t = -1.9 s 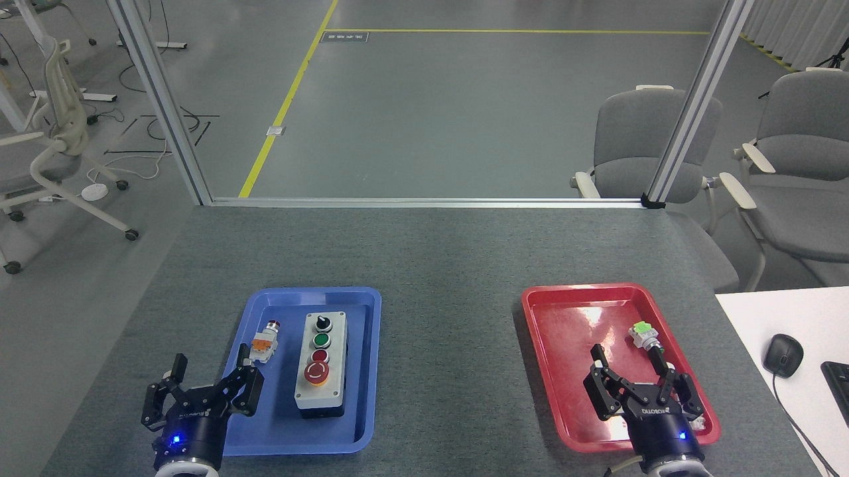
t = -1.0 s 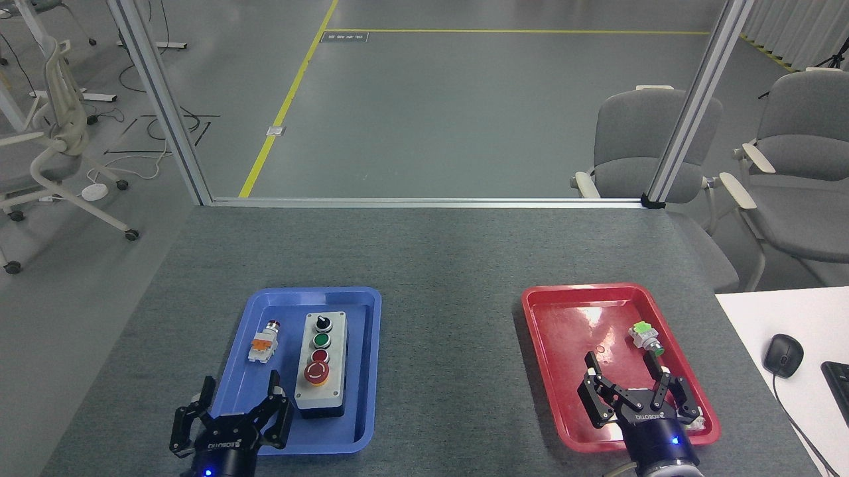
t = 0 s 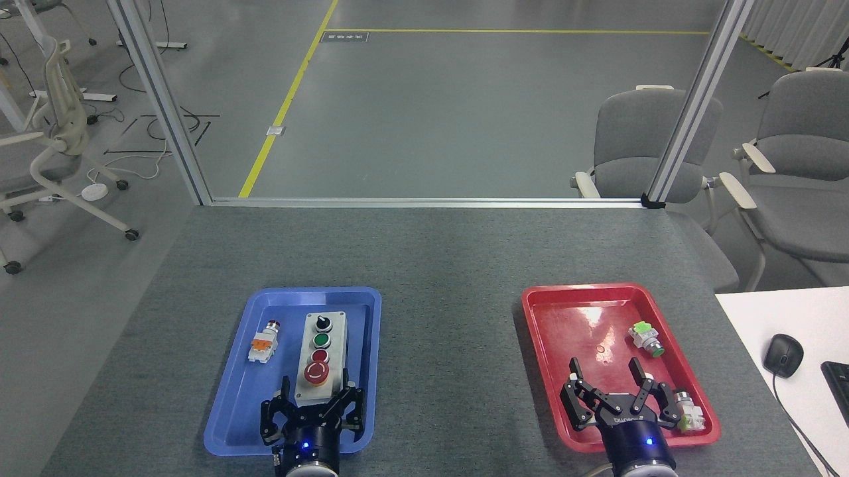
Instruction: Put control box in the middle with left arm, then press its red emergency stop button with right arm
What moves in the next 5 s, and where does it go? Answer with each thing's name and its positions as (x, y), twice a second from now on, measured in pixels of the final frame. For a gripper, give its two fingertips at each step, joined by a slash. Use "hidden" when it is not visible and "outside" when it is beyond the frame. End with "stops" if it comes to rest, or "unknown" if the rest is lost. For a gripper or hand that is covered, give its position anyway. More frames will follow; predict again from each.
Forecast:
grey control box with buttons: (321, 363) (321, 363) (321, 363) (321, 363) (321, 362) (329, 358) (325, 328) (374, 323) (442, 348) (462, 357) (470, 366)
robot's left gripper: (284, 380)/(338, 371) (278, 380)/(331, 371) (286, 383)/(339, 376) (291, 393)/(343, 386) (294, 383)/(344, 377) (326, 373)/(326, 373) (316, 343)/(316, 343) (386, 333)/(386, 333) (437, 361)/(437, 361) (453, 367)/(453, 367) (450, 372)/(471, 382)
robot's right gripper: (629, 360)/(575, 361) (625, 360)/(571, 361) (612, 361)/(558, 362) (614, 362)/(560, 363) (619, 363)/(565, 364) (618, 363)/(564, 364) (616, 360)/(562, 362) (615, 356)/(562, 357) (615, 356)/(562, 357) (615, 359)/(563, 360) (603, 358)/(560, 360)

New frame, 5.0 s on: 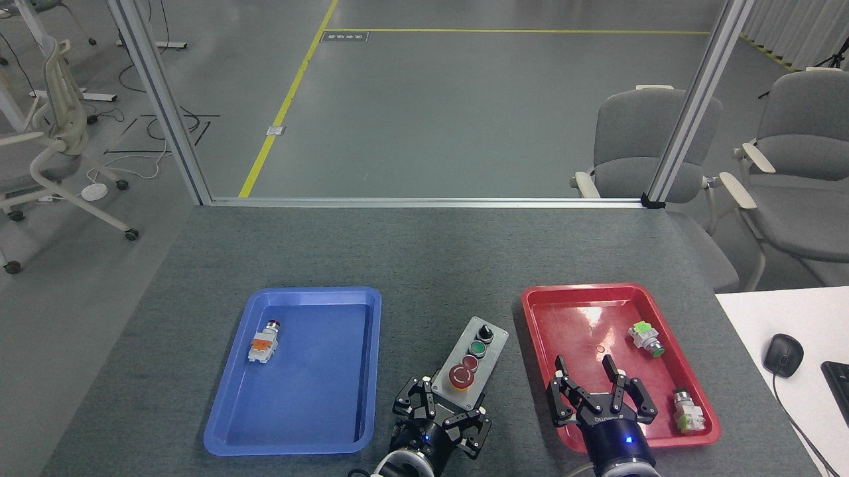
grey control box with buttons: (471, 367) (472, 367) (470, 371) (466, 371) (455, 372) stops
robot's left gripper: (449, 372)/(472, 383) (440, 371)/(479, 391) (436, 370)/(482, 393) (417, 375)/(464, 398) (340, 369)/(388, 388) (217, 334)/(271, 333) (193, 336)/(249, 330) (189, 336)/(247, 331) (175, 342)/(232, 334) (171, 341)/(227, 331) (169, 337)/(226, 327)
robot's right gripper: (602, 358)/(560, 360) (586, 357)/(560, 359) (554, 361)/(554, 361) (525, 363)/(525, 363) (491, 363)/(491, 363) (452, 359)/(452, 359) (431, 372)/(431, 372) (432, 355)/(432, 355) (550, 346)/(502, 358) (627, 351)/(575, 355) (639, 346)/(585, 349)

